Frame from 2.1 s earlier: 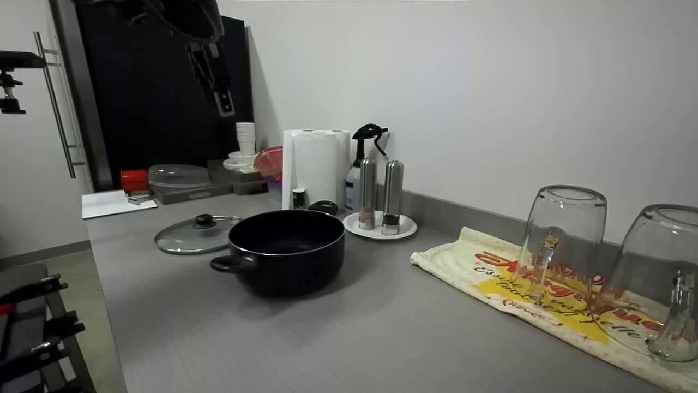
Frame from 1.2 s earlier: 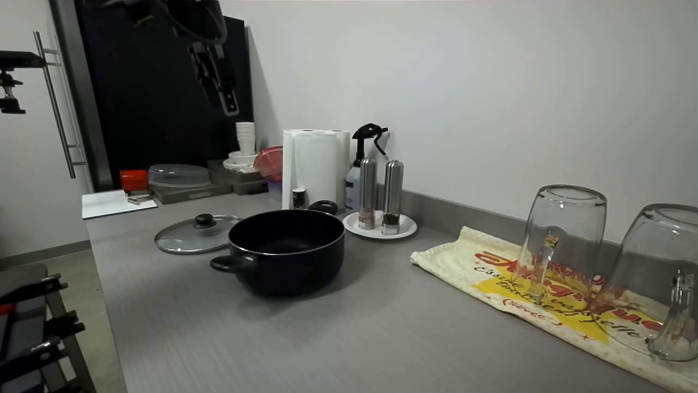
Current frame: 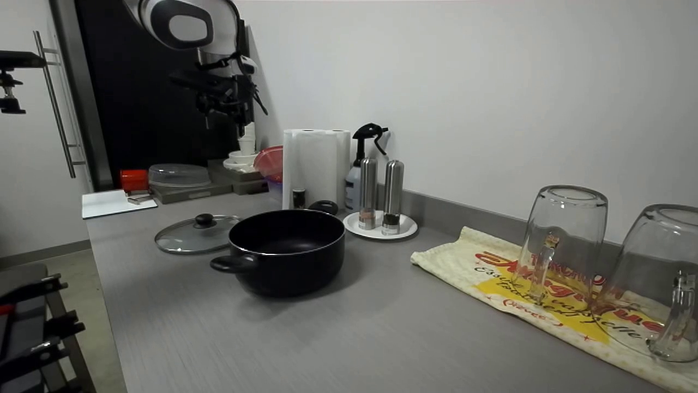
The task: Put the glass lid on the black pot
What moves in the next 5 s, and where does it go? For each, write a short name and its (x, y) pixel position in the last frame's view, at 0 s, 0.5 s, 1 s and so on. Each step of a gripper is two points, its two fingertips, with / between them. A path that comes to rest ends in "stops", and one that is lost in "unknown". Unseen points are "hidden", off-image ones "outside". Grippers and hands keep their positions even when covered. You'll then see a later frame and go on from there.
gripper: (240, 139)/(213, 130) (215, 166)/(186, 155) (186, 195)/(151, 187) (202, 201)/(166, 204) (220, 199)/(188, 206) (228, 199)/(197, 209) (229, 204)/(199, 213) (230, 207)/(200, 216) (227, 214)/(195, 222) (221, 220)/(199, 226) (222, 220)/(204, 225)

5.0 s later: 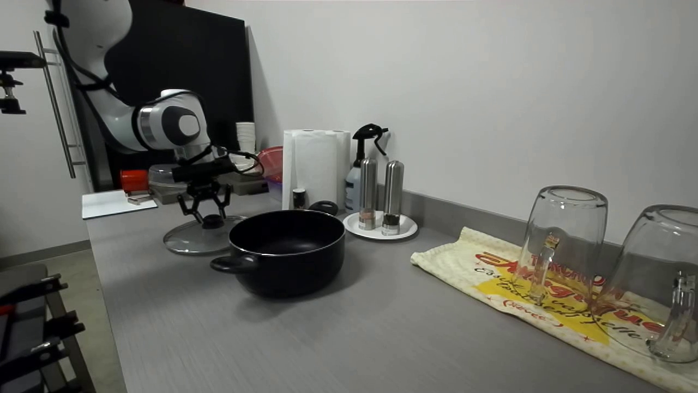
glass lid with black knob: (209, 235) (226, 218) (256, 191) (281, 178) (305, 170) (298, 151) (290, 133) (281, 130) (270, 160) (275, 185) (291, 202)
gripper: (222, 220)/(204, 225) (236, 207)/(220, 210) (265, 179)/(249, 182) (289, 162)/(274, 165) (315, 158)/(298, 162) (335, 142)/(318, 147) (312, 116)/(293, 119) (294, 113)/(275, 117) (282, 147)/(264, 150) (288, 170)/(271, 172) (305, 188)/(287, 189)

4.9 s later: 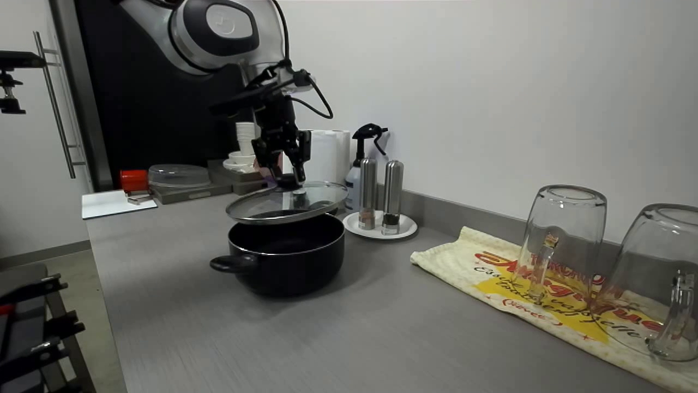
glass lid with black knob: (287, 201) (298, 204) (298, 206) (292, 209) (288, 214) (285, 218) (283, 219) (281, 221) (282, 223) stops
gripper: (301, 186)/(283, 187) (313, 189)/(296, 189) (312, 192)/(295, 192) (307, 196)/(289, 195) (303, 201)/(286, 200) (302, 204)/(284, 203) (300, 206)/(283, 204) (297, 208)/(280, 206) (297, 210)/(280, 208) stops

